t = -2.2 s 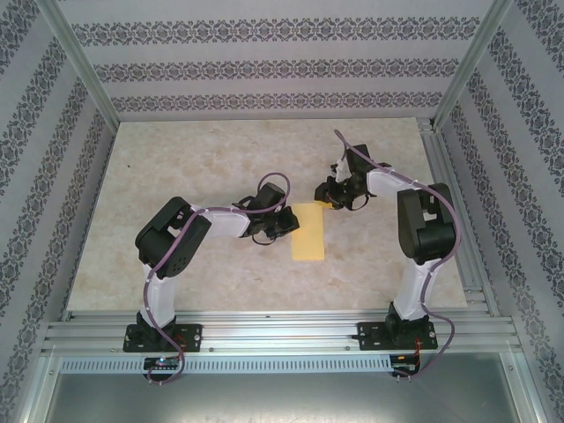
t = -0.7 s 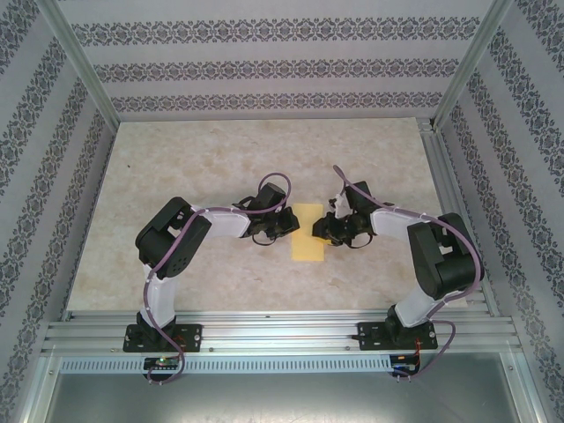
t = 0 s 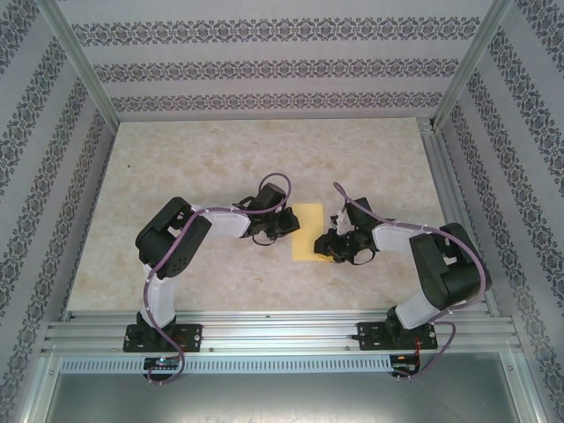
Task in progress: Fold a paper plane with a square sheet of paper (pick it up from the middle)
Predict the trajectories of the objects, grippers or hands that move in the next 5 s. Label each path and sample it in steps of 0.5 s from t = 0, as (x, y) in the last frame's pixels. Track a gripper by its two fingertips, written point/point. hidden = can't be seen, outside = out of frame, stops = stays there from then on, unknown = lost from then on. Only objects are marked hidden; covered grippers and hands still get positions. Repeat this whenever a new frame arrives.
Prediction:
robot's left gripper: (296, 229)/(297, 228) (296, 229)/(297, 228) (296, 229)/(297, 228) (296, 229)/(298, 229) (296, 229)/(298, 229) (296, 230)/(298, 229) (294, 228)/(301, 225) (272, 217)/(281, 213) (260, 219)/(271, 214) (255, 216)/(267, 211) (250, 216)/(263, 211)
robot's right gripper: (312, 253)/(318, 256) (314, 254)/(320, 257) (320, 234)/(326, 237) (313, 207)/(318, 210) (312, 203)/(317, 206) (311, 201)/(316, 204) (320, 202)/(328, 206) (310, 228)/(321, 232) (314, 226)/(327, 230) (310, 234)/(324, 237) (302, 231)/(316, 233)

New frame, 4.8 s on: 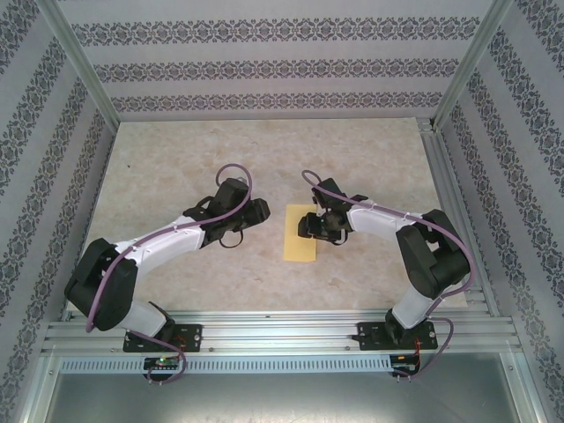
robot's left gripper: (253, 216)/(265, 211) (240, 219)/(252, 213) (216, 223)/(227, 215) (211, 221)/(221, 212) (210, 220)/(221, 211) (210, 221)/(221, 211) (211, 223)/(222, 213) (215, 226)/(226, 217) (231, 221)/(241, 213) (270, 220)/(278, 216) (285, 229)/(291, 226)
robot's right gripper: (302, 234)/(316, 237) (301, 237)/(317, 234) (285, 261)/(297, 246) (287, 267)/(298, 250) (290, 260)/(298, 247) (290, 254)/(299, 242) (290, 254)/(295, 247) (292, 249)/(292, 249) (298, 245)/(298, 245) (302, 238)/(303, 238) (304, 236)/(306, 236)

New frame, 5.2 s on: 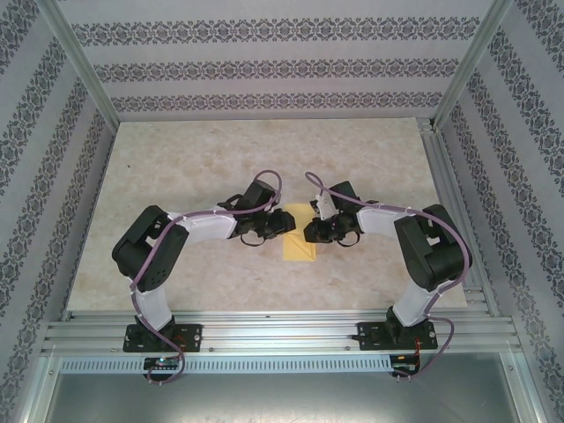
robot's left gripper: (288, 231)/(294, 228) (293, 233)/(300, 231) (293, 236)/(299, 233) (293, 235)/(299, 233) (294, 234)/(302, 231) (294, 232)/(303, 228) (295, 232)/(304, 228) (296, 230)/(306, 226) (302, 228)/(308, 225) (302, 230)/(308, 227) (298, 236)/(304, 233)

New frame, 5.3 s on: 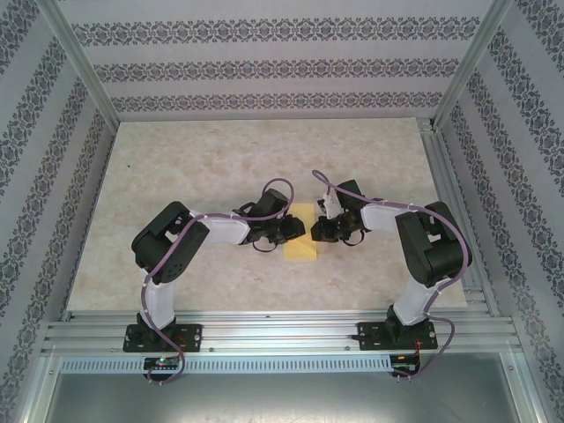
robot's left gripper: (297, 236)/(303, 233) (299, 230)/(306, 227) (302, 239)/(304, 238) (300, 242)/(303, 240) (306, 240)/(307, 240) (306, 246)/(306, 246) (310, 245)/(310, 244) (311, 245)/(311, 245) (310, 245)/(311, 245) (310, 247)/(311, 247) (312, 249)/(313, 249)

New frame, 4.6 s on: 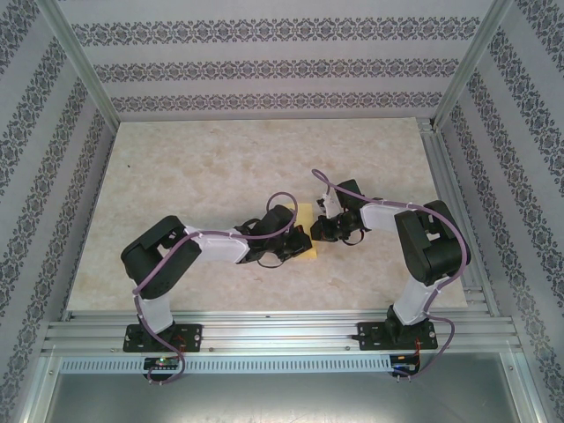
robot's left gripper: (310, 247)/(311, 247) (312, 252)/(312, 251) (311, 253)/(312, 253) (316, 251)/(317, 251) (317, 257)/(318, 257) (307, 243)/(308, 242) (298, 240)/(299, 240) (302, 241)/(303, 241) (298, 233)/(300, 232) (295, 237)/(296, 236) (290, 230)/(291, 229)

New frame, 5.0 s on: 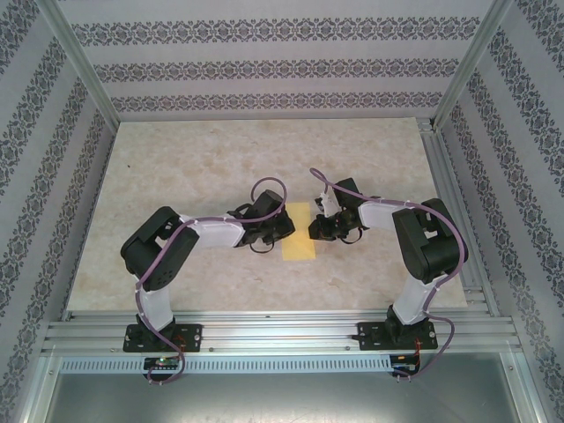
robot's left gripper: (290, 231)/(291, 230) (288, 234)/(290, 233) (288, 230)/(291, 228) (286, 233)/(288, 232) (286, 232)/(288, 231) (286, 231)/(288, 231) (287, 232)/(288, 231) (286, 230)/(287, 230) (286, 230)/(287, 230) (286, 230)/(287, 229) (280, 223)/(282, 222)
robot's right gripper: (308, 237)/(309, 237) (308, 237)/(309, 237) (308, 237)/(309, 237) (308, 237)/(309, 237) (309, 235)/(315, 235) (301, 246)/(303, 246) (303, 254)/(305, 254) (314, 260)/(316, 261) (310, 239)/(312, 240) (304, 250)/(306, 250) (304, 250)/(306, 251)

